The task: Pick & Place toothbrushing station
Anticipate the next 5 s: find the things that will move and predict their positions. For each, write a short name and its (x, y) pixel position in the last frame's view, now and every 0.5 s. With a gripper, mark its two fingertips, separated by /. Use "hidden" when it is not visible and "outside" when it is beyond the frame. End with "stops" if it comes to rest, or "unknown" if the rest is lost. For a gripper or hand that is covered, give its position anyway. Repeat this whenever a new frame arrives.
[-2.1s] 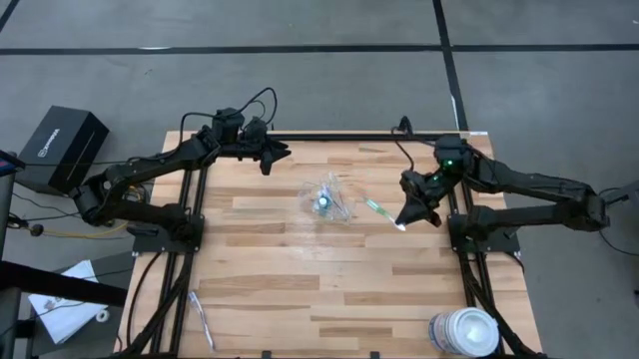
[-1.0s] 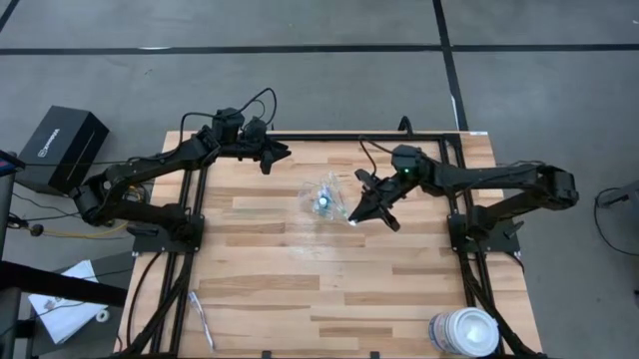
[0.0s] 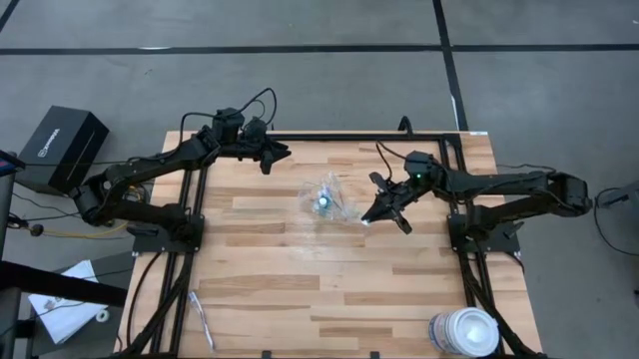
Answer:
robot's left gripper: (288, 148)/(291, 153) (289, 147)/(291, 152) (289, 147)/(291, 152) (288, 148)/(291, 152) (288, 148)/(291, 152) (288, 148)/(291, 152) (288, 148)/(291, 152) (292, 173)/(293, 178) (261, 231)/(265, 235) (246, 264)/(259, 264) (230, 294)/(243, 295)
robot's right gripper: (363, 221)/(363, 221) (359, 221)/(359, 221) (346, 221)/(346, 221) (345, 216)/(345, 216) (343, 212)/(346, 218) (345, 217)/(354, 230) (352, 219)/(360, 234) (368, 147)/(363, 158) (396, 114)/(386, 110) (405, 138)/(390, 132) (411, 145)/(393, 139)

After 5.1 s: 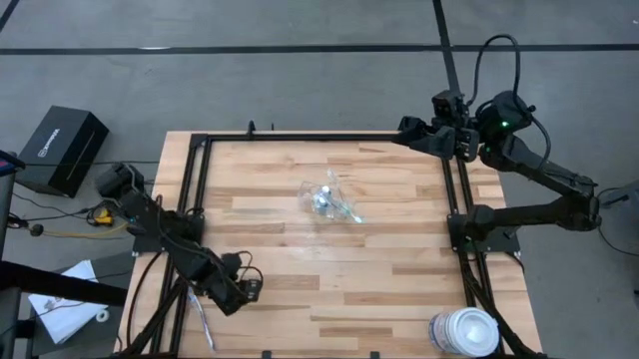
purple and white toothbrush: (203, 320) (203, 320) (203, 320) (203, 320) hidden hidden hidden hidden (241, 297) (287, 219) (299, 174)
robot's left gripper: (232, 297)/(246, 298) (251, 320)/(259, 328) (236, 325)/(248, 327) (230, 325)/(243, 325) (229, 336)/(242, 336) (200, 350)/(214, 352) (201, 329)/(212, 331) (211, 321)/(221, 322) (234, 310)/(234, 310) (289, 228)/(289, 228) (303, 181)/(303, 181)
robot's right gripper: (410, 145)/(393, 140) (413, 146)/(394, 142) (419, 157)/(398, 150) (424, 162)/(402, 156) (425, 163)/(403, 156) (424, 162)/(402, 155) (403, 170)/(384, 166) (385, 177)/(367, 175) (403, 170)/(381, 164) (420, 168)/(396, 161) (432, 166)/(408, 158)

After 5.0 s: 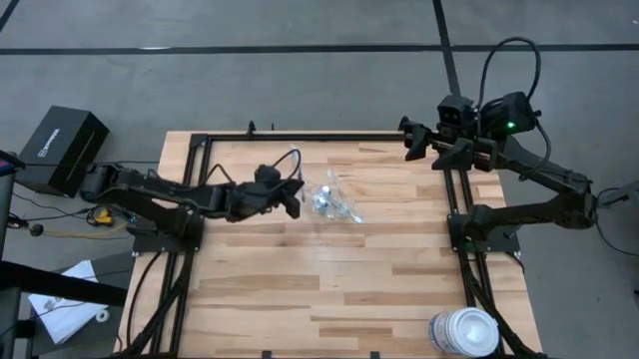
purple and white toothbrush: (299, 174) (292, 161) (294, 162) (300, 170) (307, 179) (310, 182) stops
robot's left gripper: (303, 181)/(303, 181) (297, 161)/(297, 162) (299, 167)/(300, 168) (309, 178)/(309, 178) (312, 185)/(313, 186) (310, 189)/(312, 191) (310, 190)/(313, 194) (309, 188)/(315, 196) (310, 190)/(316, 200) (310, 191)/(317, 201) (304, 185)/(312, 196)
robot's right gripper: (432, 166)/(408, 158) (432, 165)/(408, 158) (424, 167)/(401, 159) (420, 176)/(397, 168) (421, 177)/(398, 169) stops

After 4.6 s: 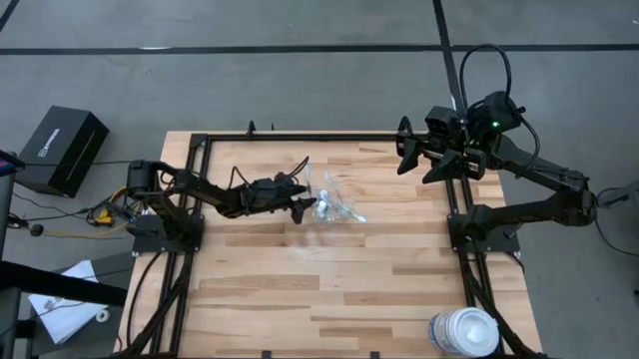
robot's left gripper: (309, 191)/(316, 201) (299, 182)/(308, 193) (293, 184)/(302, 194) (291, 176)/(293, 184) (239, 157)/(234, 165) (183, 205)/(165, 217) (144, 192)/(130, 209) (154, 192)/(140, 209) (158, 192)/(144, 209) (191, 193)/(181, 208) (216, 198)/(209, 211)
robot's right gripper: (423, 180)/(400, 172) (423, 180)/(400, 172) (424, 180)/(400, 171) (435, 160)/(411, 145) (420, 167)/(402, 156) (450, 203)/(431, 180) (490, 214)/(472, 190) (515, 195)/(498, 175) (457, 205)/(451, 185) (451, 208)/(444, 189) (466, 205)/(457, 186)

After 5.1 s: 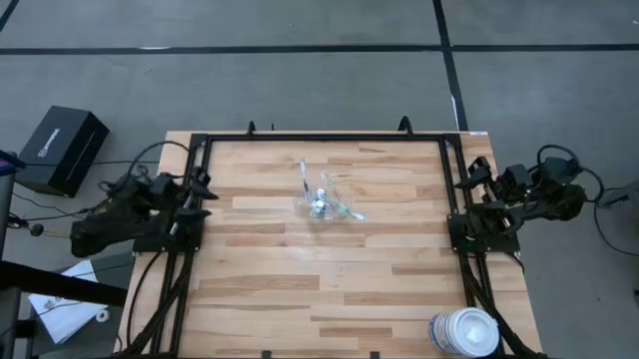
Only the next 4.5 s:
robot's left gripper: (219, 199)/(213, 212) (238, 204)/(231, 216) (241, 201)/(235, 213) (247, 202)/(244, 214) (246, 186)/(246, 196) stops
robot's right gripper: (465, 206)/(456, 187) (448, 216)/(440, 198) (416, 231)/(410, 213) (407, 234)/(402, 218) stops

